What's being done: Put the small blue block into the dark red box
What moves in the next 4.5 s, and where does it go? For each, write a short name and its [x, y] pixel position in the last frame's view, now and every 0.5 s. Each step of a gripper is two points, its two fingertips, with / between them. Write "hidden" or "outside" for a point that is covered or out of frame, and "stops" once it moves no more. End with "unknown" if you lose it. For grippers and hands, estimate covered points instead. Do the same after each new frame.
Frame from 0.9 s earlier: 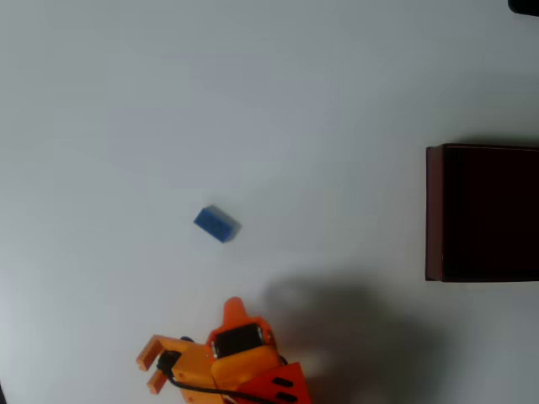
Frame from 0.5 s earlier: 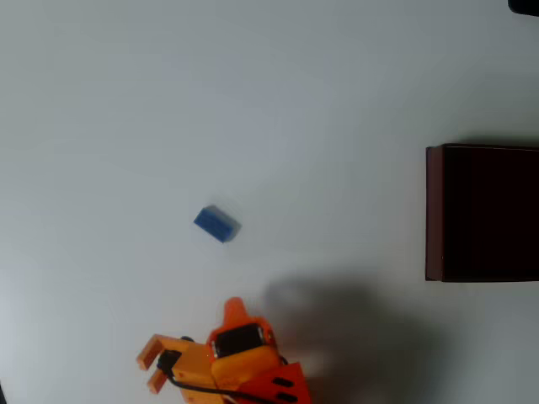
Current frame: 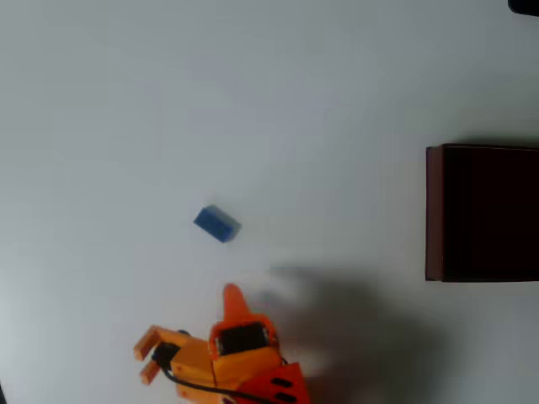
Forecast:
small blue block: [215, 225] [215, 225] [215, 225] [215, 225] hidden hidden hidden [376, 254] hidden hidden
gripper: [237, 311]/[234, 299] [239, 306]/[250, 283] [222, 275]/[241, 242] [217, 258]/[238, 224] [216, 252]/[237, 218] [215, 243]/[220, 232] [254, 243]/[260, 234] [428, 256]/[437, 250] [472, 238]/[496, 222] [368, 249]/[386, 213]

